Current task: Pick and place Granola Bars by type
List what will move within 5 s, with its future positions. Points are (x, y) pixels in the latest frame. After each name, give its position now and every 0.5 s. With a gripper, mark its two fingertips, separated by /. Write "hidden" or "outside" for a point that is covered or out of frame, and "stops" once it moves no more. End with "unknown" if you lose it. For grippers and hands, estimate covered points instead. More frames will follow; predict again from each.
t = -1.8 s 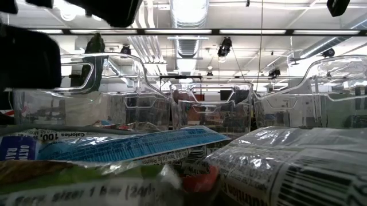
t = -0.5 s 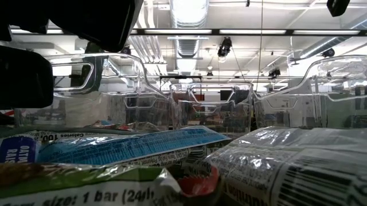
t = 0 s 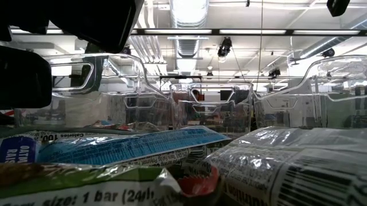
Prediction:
green and red granola bar: (92, 189) (92, 189) (92, 189) (92, 189) (86, 184) (106, 169) hidden (130, 21) (105, 70) (83, 111) (80, 117)
left gripper: outside outside outside outside outside outside outside (103, 15)/(118, 15) (93, 60)/(105, 60) (94, 76)/(115, 76) outside

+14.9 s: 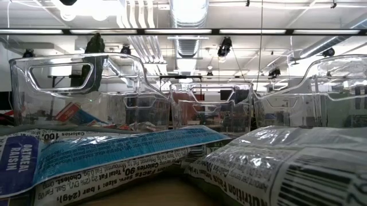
green and red granola bar: hidden hidden (136, 29) (133, 41) (133, 80) (135, 122) stops
right gripper: outside outside (138, 35)/(144, 34) (134, 46)/(141, 45) outside outside outside outside outside outside outside

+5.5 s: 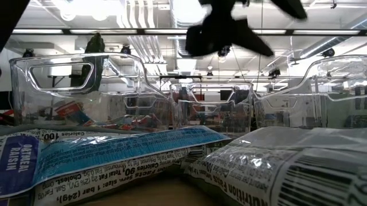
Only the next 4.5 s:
left gripper: (272, 55)/(305, 19) (288, 75)/(326, 38) (305, 96)/(346, 58) (321, 116)/(366, 77) (366, 34)/(366, 0) (366, 63)/(366, 3) outside outside (299, 77)/(351, 39) (310, 121)/(364, 103)

